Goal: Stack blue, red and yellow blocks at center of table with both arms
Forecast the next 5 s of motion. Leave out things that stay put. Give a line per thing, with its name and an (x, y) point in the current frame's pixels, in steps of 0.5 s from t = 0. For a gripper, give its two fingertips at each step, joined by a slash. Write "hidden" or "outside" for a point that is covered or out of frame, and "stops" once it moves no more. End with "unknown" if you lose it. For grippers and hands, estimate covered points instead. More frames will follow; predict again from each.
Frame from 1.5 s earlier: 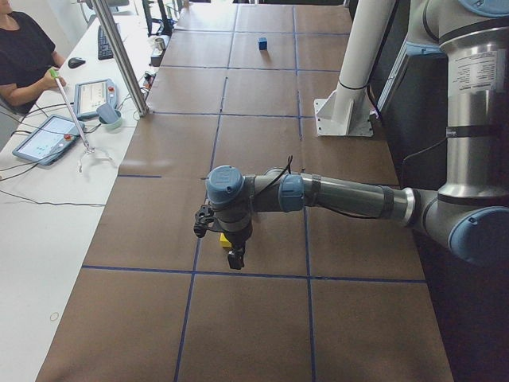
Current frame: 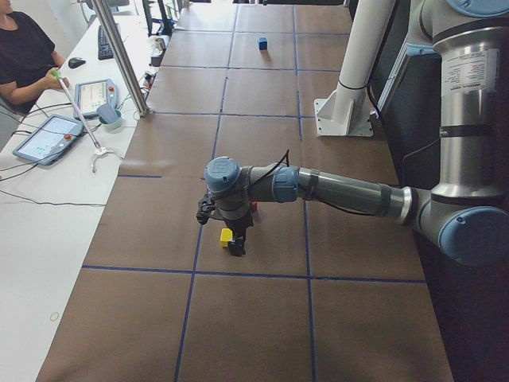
blue block: (262, 44) (262, 44) (262, 44) (262, 44) (260, 48) (258, 52) (255, 56) (256, 90) (254, 103) (255, 108) (256, 112)
robot's left gripper: (243, 253)/(251, 228) (244, 251)/(251, 226) (244, 251)/(251, 225) (244, 251)/(251, 225) (243, 249)/(251, 223) (243, 248)/(251, 222) (243, 247)/(251, 221) (242, 246)/(251, 221) stops
robot's right gripper: (266, 8)/(263, 3) (267, 20)/(263, 15) (266, 35)/(262, 28) (265, 44)/(260, 37) (266, 47)/(261, 41) (262, 49)/(259, 46) (255, 59)/(253, 55) (255, 95)/(256, 90) (251, 112)/(253, 107) (254, 115)/(255, 109) (255, 117)/(256, 108)

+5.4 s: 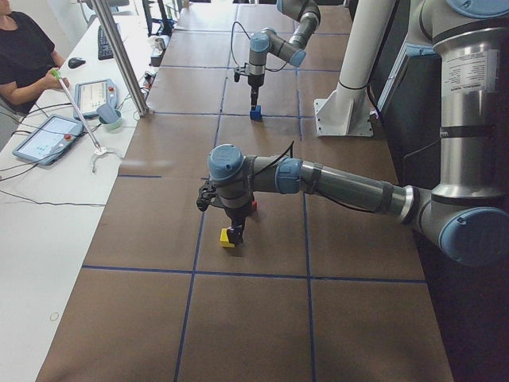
red block: (249, 205) (249, 205) (249, 205) (249, 205) (249, 205) (247, 198) (247, 182) (252, 145) (257, 108) (257, 101) (256, 102)
robot's left gripper: (241, 241)/(250, 216) (238, 224)/(248, 202) (239, 210)/(251, 192) (239, 205)/(255, 192) (241, 208)/(258, 196) (243, 211)/(256, 201) (237, 187)/(244, 178) (237, 146)/(241, 137) (254, 113)/(256, 105) (257, 106)/(258, 98) (253, 107)/(255, 100)
robot's right gripper: (254, 111)/(254, 101) (252, 80)/(254, 72) (255, 70)/(256, 63) (255, 70)/(256, 63) (255, 71)/(256, 63) (256, 71)/(257, 64) (254, 68)/(255, 61) (252, 51)/(252, 43) (254, 30)/(252, 23) (257, 25)/(255, 18) (257, 25)/(255, 18)

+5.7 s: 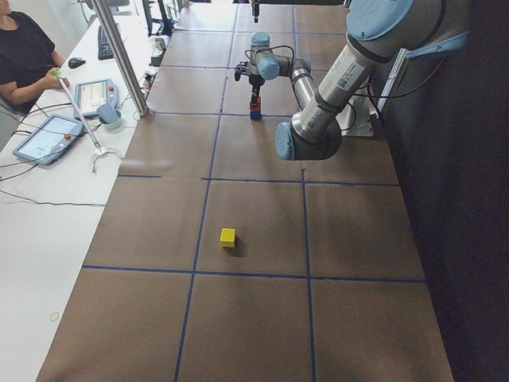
yellow block: (228, 237) (228, 237) (228, 237) (228, 237) (228, 237) (228, 237) (228, 237) (228, 236) (228, 234) (227, 232) (227, 181)
robot's left gripper: (255, 108)/(256, 101) (255, 107)/(257, 100) (255, 105)/(257, 92) (247, 108)/(253, 94) (231, 150)/(241, 135) (218, 205)/(226, 184) (215, 235)/(220, 213) (222, 247)/(225, 224) (228, 246)/(231, 225) (229, 241)/(231, 226) (220, 198)/(223, 186)

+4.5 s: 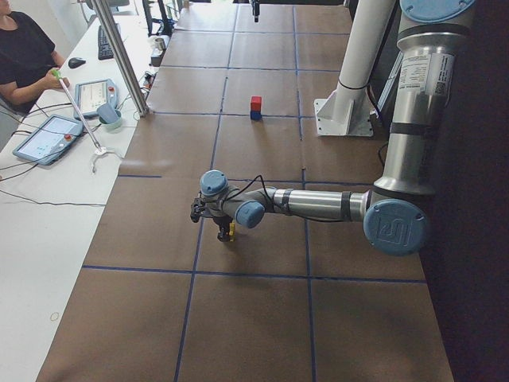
yellow block: (227, 232) (227, 178) (238, 136) (255, 99) stops
robot's left gripper: (228, 239)/(231, 225) (221, 193)/(224, 182) (247, 126)/(248, 117) (255, 103)/(256, 95) (256, 101)/(256, 94) (257, 100)/(258, 93) (258, 99)/(259, 92) (257, 99)/(258, 92) (256, 100)/(257, 93) (257, 99)/(258, 87) (254, 93)/(255, 79)

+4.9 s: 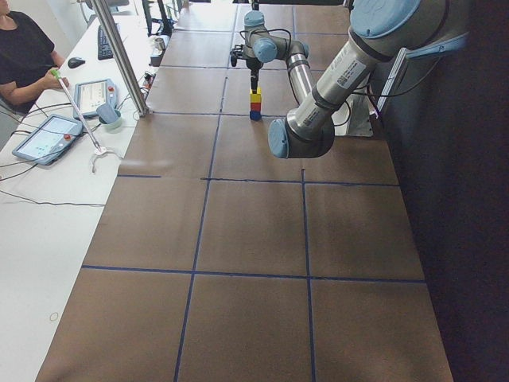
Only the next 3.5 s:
robot's left gripper: (255, 94)/(256, 81) (252, 105)/(255, 90) (244, 152)/(253, 135) (239, 218)/(251, 195) (234, 270)/(243, 241) stops
robot's right gripper: (257, 25)/(255, 19) (257, 25)/(254, 18) (255, 17)/(252, 11) (259, 11)/(257, 6) (267, 4)/outside stops

